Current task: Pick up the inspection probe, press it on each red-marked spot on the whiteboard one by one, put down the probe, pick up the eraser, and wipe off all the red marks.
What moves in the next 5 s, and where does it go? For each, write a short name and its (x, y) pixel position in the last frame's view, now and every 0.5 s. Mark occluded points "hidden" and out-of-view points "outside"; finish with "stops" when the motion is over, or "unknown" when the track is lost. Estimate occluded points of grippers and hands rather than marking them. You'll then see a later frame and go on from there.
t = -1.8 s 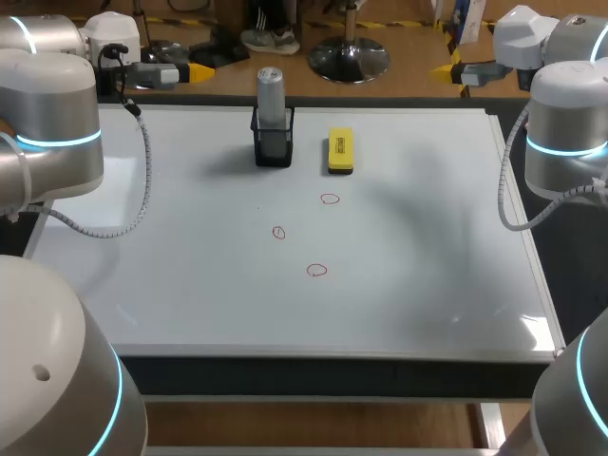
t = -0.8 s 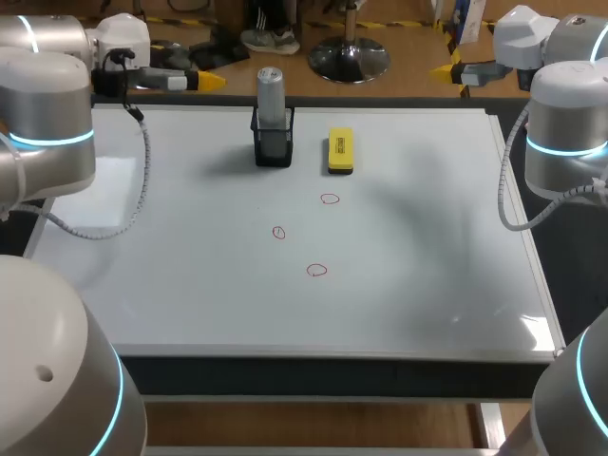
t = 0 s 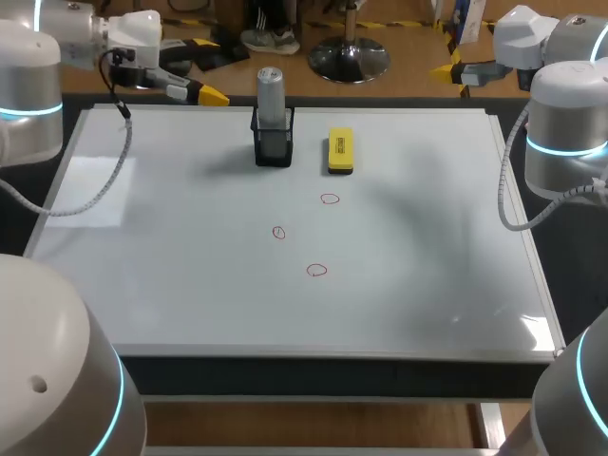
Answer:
silver cylindrical probe: (272, 113) (272, 113) (272, 113) (272, 113) (272, 113) (272, 113) (272, 109) (272, 91) (252, 84) (232, 78) (209, 76)
robot's left gripper: (224, 71) (248, 76) (267, 85) (278, 90) (283, 94) (283, 94) (282, 90) (282, 71) (280, 54) (258, 42) (217, 55)

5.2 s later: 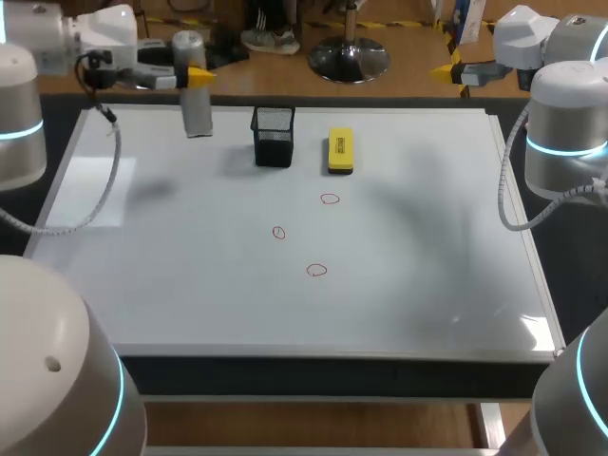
silver cylindrical probe: (194, 85) (172, 105) (166, 110) stops
robot's left gripper: (202, 63) (178, 82) (173, 87) stops
robot's right gripper: (460, 51) (460, 51) (460, 51) (456, 53) (427, 69) (400, 80) (388, 88) (385, 87) (372, 101) (354, 125) (346, 143)

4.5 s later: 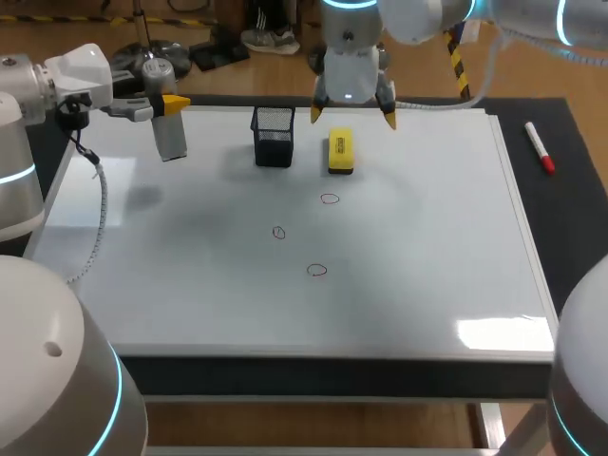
yellow whiteboard eraser: (341, 150) (341, 150) (341, 150) (341, 150) (343, 149) (357, 141) (395, 138) (434, 148) (457, 164) (462, 170) (463, 170)
robot's right gripper: (354, 125) (346, 143) (344, 147) (345, 147) (346, 148) (357, 137) (397, 132) (437, 143) (460, 161) (464, 166) (464, 166)

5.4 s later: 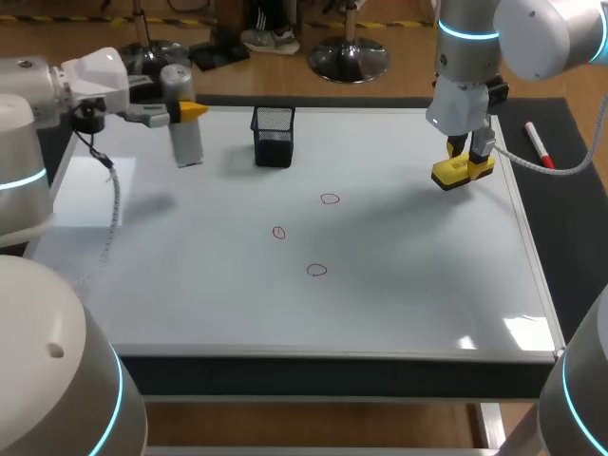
silver cylindrical probe: (183, 116) (224, 135) (252, 154) (261, 172) (267, 185) (271, 190) (272, 191) (272, 191) (271, 190) (260, 182) (220, 172)
robot's left gripper: (191, 93) (239, 110) (265, 132) (275, 158) (279, 166) (283, 170) (284, 172) (284, 173) (284, 172) (273, 162) (228, 150)

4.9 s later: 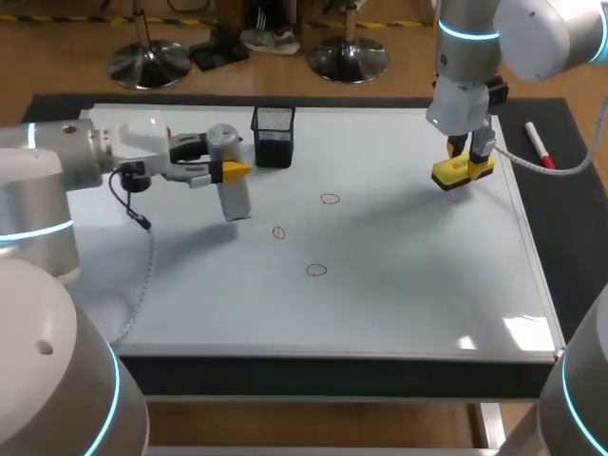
silver cylindrical probe: (230, 172) (181, 172) (151, 179) (122, 185) stops
yellow whiteboard eraser: (463, 170) (463, 170) (463, 170) (463, 170) (433, 173) (404, 177) (367, 183) (310, 202) (279, 218) (268, 227) (261, 233)
robot's left gripper: (237, 151) (186, 149) (146, 155) (124, 160) stops
robot's right gripper: (464, 166) (464, 166) (464, 166) (464, 166) (464, 166) (436, 165) (367, 178) (309, 196) (276, 212) (266, 224) (260, 228)

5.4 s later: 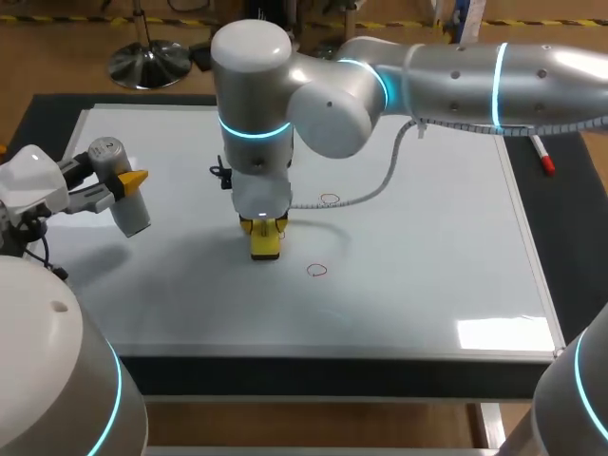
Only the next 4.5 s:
silver cylindrical probe: (122, 186) (122, 186) (122, 186) (122, 186) (122, 186) (122, 186) (128, 184) (165, 169) (222, 156) (265, 155)
yellow whiteboard eraser: (265, 234) (283, 229) (319, 209) (354, 188) (420, 183) (466, 190) stops
robot's left gripper: (124, 162) (124, 162) (124, 162) (124, 162) (124, 162) (124, 161) (124, 161) (169, 145) (231, 133) (285, 135)
robot's right gripper: (264, 228) (284, 225) (303, 218) (354, 186) (423, 179) (470, 187) stops

